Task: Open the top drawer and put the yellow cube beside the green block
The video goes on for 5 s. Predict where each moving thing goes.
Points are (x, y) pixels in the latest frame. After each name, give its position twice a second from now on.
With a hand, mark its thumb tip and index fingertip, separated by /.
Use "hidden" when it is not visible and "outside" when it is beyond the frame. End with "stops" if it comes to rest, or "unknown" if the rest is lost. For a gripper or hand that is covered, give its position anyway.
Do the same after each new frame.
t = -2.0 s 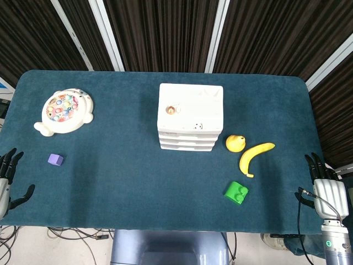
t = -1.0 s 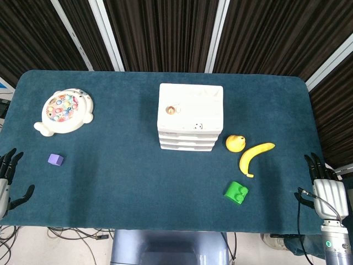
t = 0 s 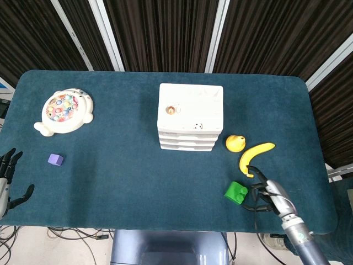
left robot hand: (33, 185)/(22, 152) (31, 185)/(21, 152) (30, 184)/(20, 151) (30, 184)/(20, 151) (30, 184)/(19, 152) (29, 184)/(18, 151) (29, 184)/(18, 151) stops
right robot hand: (242, 205)/(247, 166) (214, 185)/(216, 155) (195, 177)/(200, 148) (187, 168)/(192, 140) (189, 161)/(190, 137) (185, 161)/(185, 137) (183, 161)/(183, 136) (182, 159)/(181, 136) (181, 158)/(179, 136) stops

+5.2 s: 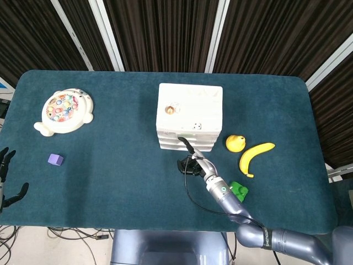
clear plastic top drawer: (189, 119) (187, 122) (186, 128) (185, 132) (184, 134) (183, 138) (182, 141) (182, 144) stops
yellow cube: hidden hidden (183, 136) (182, 138) (181, 140) (180, 142) (180, 145) (179, 148) stops
right robot hand: (178, 161)/(178, 138) (177, 163)/(176, 140) (176, 169)/(175, 145) (175, 173)/(173, 149) (175, 176)/(171, 152) (175, 179)/(170, 155) (175, 182)/(169, 159) (176, 185)/(169, 162) (176, 187)/(169, 163) (177, 188)/(168, 164) (181, 188)/(174, 158)

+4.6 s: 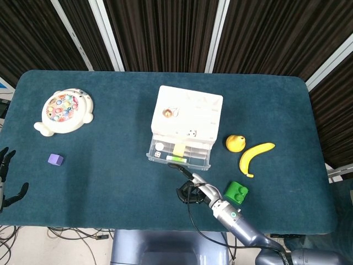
right robot hand: (177, 189)/(168, 164) (182, 187)/(176, 157) (186, 186)/(182, 155) (188, 187)/(183, 160) (187, 189)/(182, 163) (186, 190)/(181, 166) (187, 191)/(182, 168) (188, 188)/(182, 165) (191, 187)/(185, 157) (196, 173)/(182, 145) (189, 166)/(172, 141)

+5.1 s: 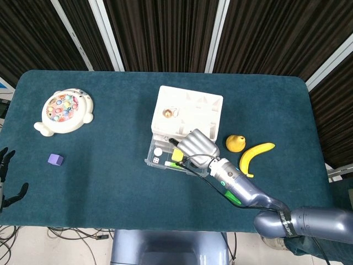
yellow cube: (178, 155) (178, 155) (178, 155) (178, 155) (178, 154) (178, 155) (179, 156) (179, 156) (182, 153) (199, 137) (227, 131)
right robot hand: (188, 165)/(169, 141) (180, 163)/(163, 143) (180, 163)/(163, 146) (180, 163)/(164, 148) (179, 162)/(164, 148) (181, 162)/(166, 149) (182, 161)/(168, 150) (183, 162)/(169, 150) (187, 159)/(174, 146) (205, 144)/(194, 127) (234, 138)/(224, 120)

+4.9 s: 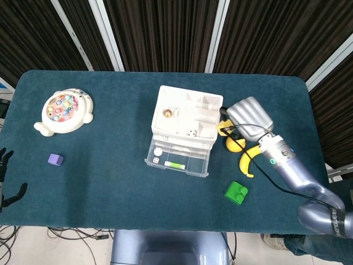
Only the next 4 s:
yellow cube: (225, 128) (237, 145) (245, 163) (242, 170) (238, 174) (236, 175) stops
right robot hand: (232, 135)/(222, 116) (242, 152)/(233, 136) (250, 168)/(241, 154) (246, 175)/(237, 162) (243, 179)/(234, 166) (241, 181)/(232, 163) (246, 180)/(235, 158) (266, 172)/(260, 143) (285, 184)/(286, 148)

